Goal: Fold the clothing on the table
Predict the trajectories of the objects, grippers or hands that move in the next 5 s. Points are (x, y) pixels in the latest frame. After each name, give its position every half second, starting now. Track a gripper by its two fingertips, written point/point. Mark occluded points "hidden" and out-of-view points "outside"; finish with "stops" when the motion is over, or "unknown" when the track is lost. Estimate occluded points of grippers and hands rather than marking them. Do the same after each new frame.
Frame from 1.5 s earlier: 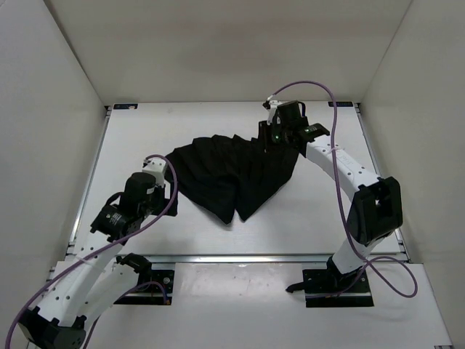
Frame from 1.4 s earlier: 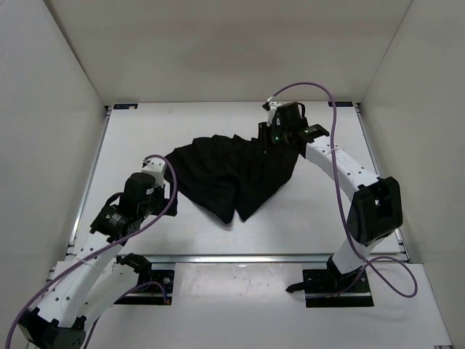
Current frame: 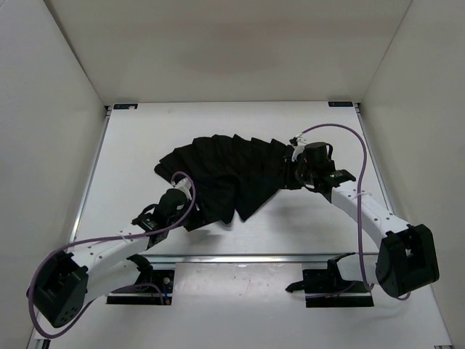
black pleated skirt: (231, 172) (230, 172) (229, 171) (227, 171) (223, 170) (229, 150) (222, 158) (216, 167) stops
robot's left gripper: (208, 222)/(220, 218) (223, 215)/(223, 215) (221, 210)/(221, 210) (199, 193)/(199, 193) (179, 132)/(179, 132) (189, 101)/(189, 101) (194, 181)/(195, 180) (181, 203)/(190, 195) (190, 218)/(201, 210) (201, 217)/(201, 217) (200, 218)/(200, 218)
robot's right gripper: (273, 183)/(276, 183) (266, 206)/(272, 205) (253, 219)/(261, 221) (249, 203)/(249, 203) (288, 129)/(288, 129) (280, 105)/(280, 105) (271, 157)/(273, 157) (273, 189)/(281, 189) (275, 190)/(284, 193) (275, 197)/(280, 200) (275, 190)/(276, 190)

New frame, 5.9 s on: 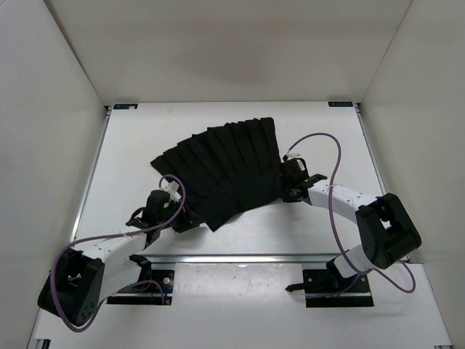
black pleated skirt: (223, 170) (224, 169) (225, 169) (226, 169) (226, 169) (226, 170) (223, 172) (220, 174) (222, 175) (225, 168) (229, 139)
robot's left gripper: (198, 224)/(206, 219) (213, 224)/(219, 221) (201, 216)/(201, 216) (196, 222)/(208, 219) (205, 217)/(213, 217) (195, 214)/(195, 214) (181, 219)/(181, 219) (181, 219)/(181, 219) (181, 220)/(181, 220) (182, 212)/(182, 212) (173, 92)/(173, 92)
robot's right gripper: (289, 197)/(289, 197) (287, 198)/(287, 198) (288, 198)/(288, 198) (286, 200)/(286, 200) (284, 201)/(284, 201) (289, 202)/(289, 202) (293, 203)/(297, 202) (280, 209)/(285, 211) (268, 211)/(271, 212) (278, 200)/(278, 200) (276, 98)/(277, 98)

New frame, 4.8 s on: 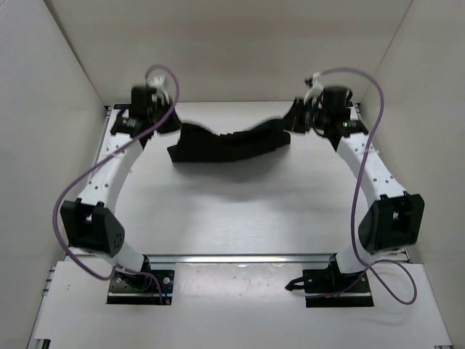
black pleated skirt: (230, 144) (227, 130) (232, 179) (236, 193) (238, 196) (237, 191) (235, 188) (235, 188) (235, 188) (240, 185) (244, 183)
robot's left gripper: (182, 124)/(182, 124) (181, 151)/(181, 151) (185, 213)/(185, 213) (177, 215)/(177, 215) (185, 192)/(185, 192) (172, 162)/(185, 152) (172, 210)/(186, 201) (179, 214)/(183, 211) (180, 212)/(180, 212) (216, 202)/(216, 202) (215, 200)/(215, 200)
robot's right gripper: (275, 126)/(275, 126) (283, 148)/(283, 148) (286, 208)/(286, 208) (291, 225)/(291, 225) (289, 200)/(289, 200) (291, 144)/(298, 149) (295, 192)/(305, 198) (293, 199)/(302, 206) (287, 203)/(287, 203) (313, 166)/(313, 166) (244, 174)/(244, 174)

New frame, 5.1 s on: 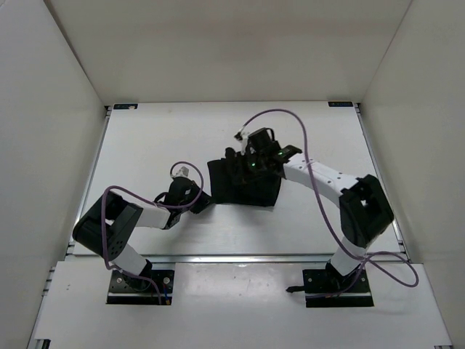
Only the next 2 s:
robot's left gripper: (215, 200)/(215, 200) (212, 202)/(212, 202) (205, 203)/(210, 200) (187, 198)/(191, 194) (184, 200)/(205, 196)
robot's right gripper: (234, 182)/(234, 182) (215, 189)/(215, 189) (206, 191)/(210, 189) (237, 172)/(237, 172) (263, 180)/(263, 180)

